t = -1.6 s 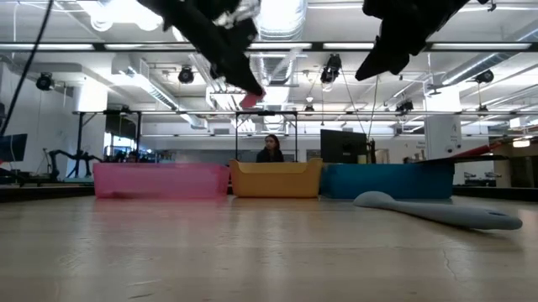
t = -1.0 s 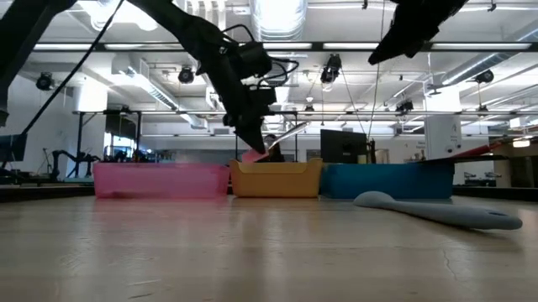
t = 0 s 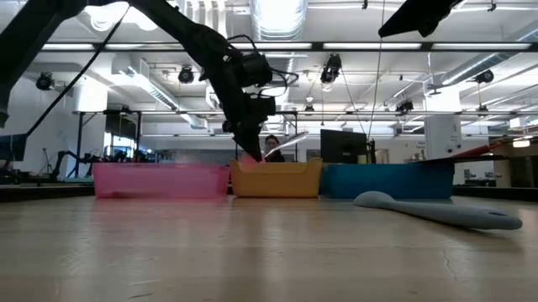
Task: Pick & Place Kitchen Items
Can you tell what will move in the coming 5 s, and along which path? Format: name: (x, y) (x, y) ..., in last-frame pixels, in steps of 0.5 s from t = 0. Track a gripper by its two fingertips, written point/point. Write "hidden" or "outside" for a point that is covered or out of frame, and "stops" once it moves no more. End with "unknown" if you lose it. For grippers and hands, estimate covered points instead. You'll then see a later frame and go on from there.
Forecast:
gray silicone spoon: (438, 211) (438, 211) (438, 211) (438, 211) (438, 211) (438, 211) (438, 211) (438, 211) (438, 211) (428, 211) (412, 211)
robot's left gripper: (257, 159)/(258, 159) (256, 184)/(256, 185) (254, 172)/(257, 173) (252, 126)/(257, 125) (254, 74)/(257, 70) (220, 44)/(222, 40) (205, 45)/(206, 43) (202, 56)/(203, 55) (201, 60)/(202, 60) (201, 62)/(201, 62) (200, 64)/(200, 65)
robot's right gripper: (380, 34)/(380, 34) (381, 35)/(381, 35) (381, 36)/(381, 36) (381, 40)/(381, 40) (375, 69)/(375, 69) (393, 52)/(394, 53) (478, 101)/(481, 102) (417, 177)/(466, 179) (427, 208)/(491, 199) (456, 258)/(500, 249) (477, 267)/(490, 263)

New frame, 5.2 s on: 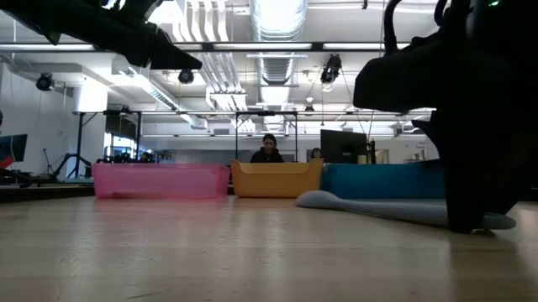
gray silicone spoon: (406, 211) (417, 165) (428, 120) (419, 93) (416, 113) (421, 117) (414, 134) (398, 145) (395, 152) (404, 157) (409, 160)
robot's left gripper: (200, 64)/(200, 66) (195, 76)/(195, 78) stops
robot's right gripper: (474, 252)/(486, 248) (497, 191)/(508, 188) (504, 126)/(513, 124) (483, 81)/(489, 79) (477, 100)/(480, 98) (482, 102)/(483, 100) (481, 118)/(481, 116) (445, 130)/(445, 128) (439, 139)/(440, 137) (449, 153)/(449, 152) (447, 151)/(449, 145)

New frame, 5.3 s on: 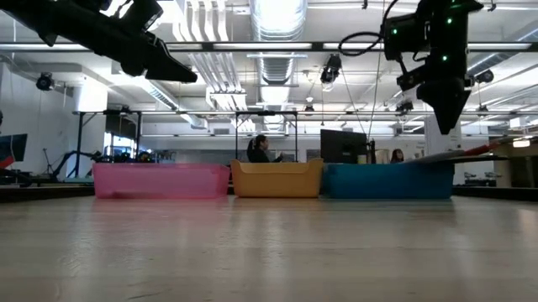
robot's left gripper: (195, 77)/(195, 79) (195, 77)/(195, 79) (195, 77)/(195, 79) (195, 77)/(195, 79) (195, 77)/(195, 79) (195, 77)/(195, 79) (195, 77)/(195, 79) (195, 77)/(195, 79) (195, 77)/(195, 79) (195, 77)/(195, 79) (166, 64)/(164, 53)
robot's right gripper: (446, 136)/(451, 130) (425, 98)/(430, 99) (433, 60)/(433, 60) (416, 55)/(416, 56) (399, 95)/(399, 95) (385, 115)/(385, 115) (403, 105)/(402, 105) (416, 91)/(416, 91) stops

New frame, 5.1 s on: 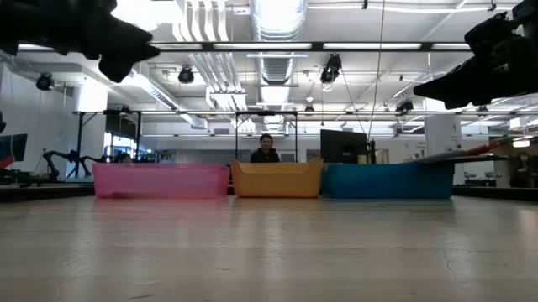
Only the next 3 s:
robot's left gripper: (160, 55)/(154, 42) (137, 63)/(125, 51) (135, 84)/(123, 75) stops

